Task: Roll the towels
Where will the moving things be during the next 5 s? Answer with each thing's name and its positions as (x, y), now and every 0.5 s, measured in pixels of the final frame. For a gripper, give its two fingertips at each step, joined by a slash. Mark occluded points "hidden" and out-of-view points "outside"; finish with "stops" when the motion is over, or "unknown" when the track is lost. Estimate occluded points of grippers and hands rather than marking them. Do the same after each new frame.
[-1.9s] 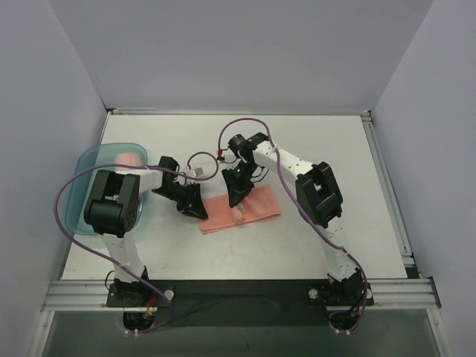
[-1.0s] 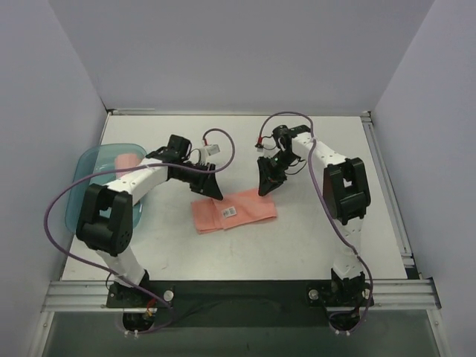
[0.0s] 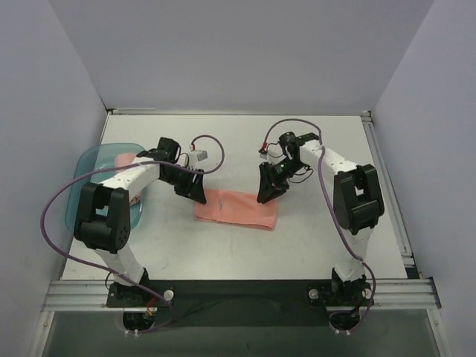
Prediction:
salmon towel with label: (236, 209) (236, 207) (235, 195) (231, 192) (231, 192) (231, 193) (231, 200) (230, 197) (229, 192) stops
robot's left gripper: (200, 200)/(206, 202) (204, 217)/(209, 218) (216, 167)/(222, 170) (202, 179)/(210, 191) (213, 205)/(216, 222) (220, 212)/(218, 229) (220, 227)/(220, 228) (221, 223)/(221, 224) (220, 217)/(220, 217) stops
robot's right gripper: (258, 201)/(263, 201) (266, 203)/(270, 203) (257, 220)/(263, 222) (252, 190)/(258, 191) (244, 177)/(250, 178) (231, 194)/(236, 195) (238, 206)/(242, 206) (249, 203)/(258, 202) (247, 212)/(257, 209) (257, 214)/(265, 198) (237, 228)/(239, 208)

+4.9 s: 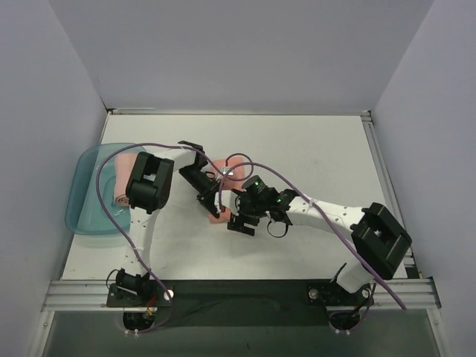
salmon towel with label: (228, 190) (228, 191) (228, 199) (230, 198) (230, 198) (233, 199) (232, 207) (231, 206) (228, 205) (225, 205) (225, 214)
robot's left gripper: (218, 216)/(219, 217) (217, 218)/(219, 218) (202, 205)/(205, 207) (213, 206)/(215, 223) (225, 212)/(223, 230) (228, 223)/(228, 225) (227, 232)/(227, 233) (226, 231)/(226, 231) (224, 230)/(224, 230) (218, 227)/(219, 227) (192, 191)/(195, 193)
robot's right gripper: (237, 228)/(239, 208) (237, 218)/(238, 216) (240, 226)/(241, 224) (237, 224)/(238, 224) (238, 224)/(239, 224) (242, 222)/(244, 222) (267, 199)/(272, 195) (250, 233)/(252, 218) (232, 239)/(232, 222) (229, 231)/(229, 227) (230, 240)/(230, 239)

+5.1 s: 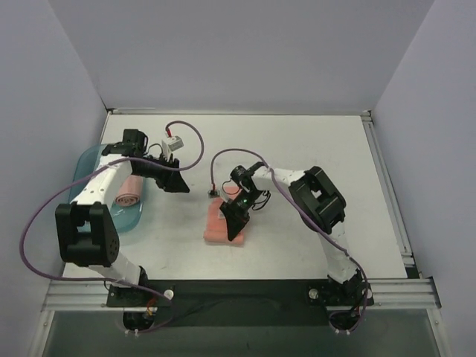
salmon towel with label: (225, 216) (228, 215) (230, 214) (231, 214) (234, 213) (238, 213) (235, 215) (230, 219) (229, 220) (229, 222) (231, 232)
robot's left gripper: (186, 185)/(190, 190) (210, 223)/(210, 238) (223, 226)/(219, 241) (226, 220)/(223, 235) (229, 228)/(228, 230) (231, 231)/(231, 233) (231, 228)/(231, 229) (227, 236)/(228, 236) (226, 236)/(228, 236) (222, 226)/(224, 226) (173, 159)/(178, 164)
robot's right gripper: (230, 239)/(230, 238) (230, 233)/(231, 233) (233, 231)/(233, 232) (234, 231)/(235, 232) (235, 231)/(237, 231) (253, 196)/(257, 197) (283, 203)/(288, 198) (257, 231)/(261, 217) (237, 244)/(235, 232) (234, 238)/(234, 235) (237, 247)/(237, 245)

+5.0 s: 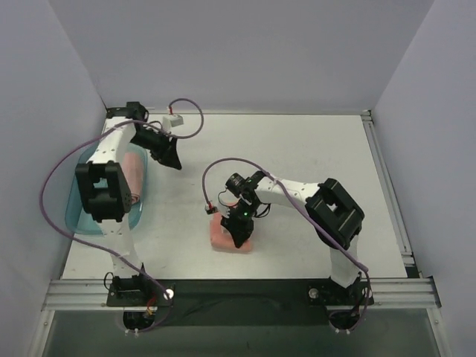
robot's left gripper: (178, 164)/(182, 168) (149, 135)/(166, 147) (200, 193)/(206, 219) (223, 228)/(218, 248) (229, 233)/(227, 240) (232, 242)/(231, 245) (231, 234)/(231, 235) (229, 231)/(230, 232) (228, 230)/(229, 230) (227, 230)/(228, 230) (202, 190)/(207, 193)
robot's right gripper: (237, 247)/(237, 245) (235, 246)/(236, 246) (236, 238)/(236, 239) (234, 236)/(234, 236) (234, 234)/(235, 235) (257, 187)/(262, 187) (286, 202)/(297, 192) (272, 224)/(276, 212) (237, 242)/(238, 220) (233, 234)/(233, 230) (233, 233)/(233, 229)

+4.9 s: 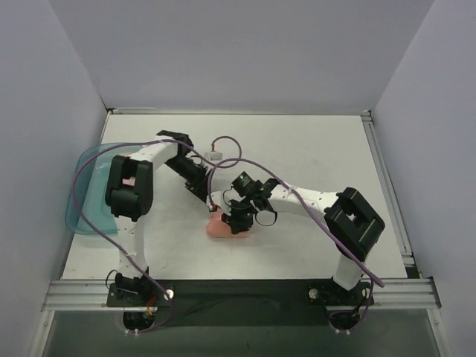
salmon towel with label: (228, 225) (228, 228) (231, 227) (233, 229) (235, 228) (233, 223) (233, 222) (234, 220) (235, 222) (236, 222) (228, 215)
robot's left gripper: (208, 200)/(212, 204) (177, 151)/(186, 163) (222, 215)/(221, 235) (235, 222)/(232, 238) (236, 224)/(237, 233) (232, 218)/(234, 224) (232, 218)/(235, 222) (226, 216)/(233, 226) (228, 216)/(232, 237) (231, 215)/(233, 233) (224, 216)/(226, 221)
robot's right gripper: (233, 232)/(233, 229) (233, 231)/(234, 229) (235, 226)/(236, 226) (238, 227)/(239, 227) (247, 200)/(252, 201) (256, 212)/(262, 213) (247, 217)/(253, 218) (245, 217)/(247, 217) (247, 217)/(249, 218) (247, 216)/(248, 217) (247, 197)/(254, 203)

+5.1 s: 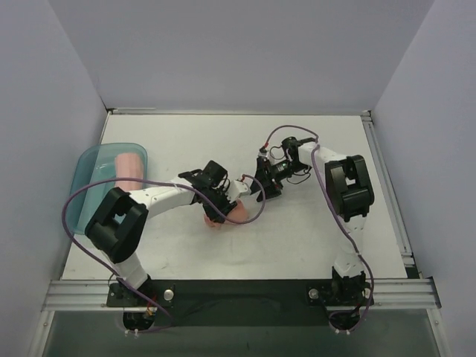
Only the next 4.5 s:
salmon towel with label: (226, 213) (165, 153) (102, 155) (99, 179) (105, 177) (112, 174) (111, 173) (108, 173) stops
robot's left gripper: (221, 216)/(224, 221) (158, 155)/(163, 156) (96, 161)/(103, 161) (92, 188)/(99, 188) (104, 184)/(110, 183) (110, 180)/(121, 178) (103, 176)/(121, 174) (92, 159)/(115, 160) (137, 125)/(160, 136) (173, 177)/(192, 186)
robot's right gripper: (249, 193)/(256, 200) (268, 190)/(277, 197) (275, 192)/(286, 199) (288, 191)/(301, 199) (288, 195)/(302, 203) (288, 195)/(302, 203) (288, 194)/(302, 203) (288, 194)/(302, 202) (293, 186)/(307, 191) (300, 194)/(319, 193)

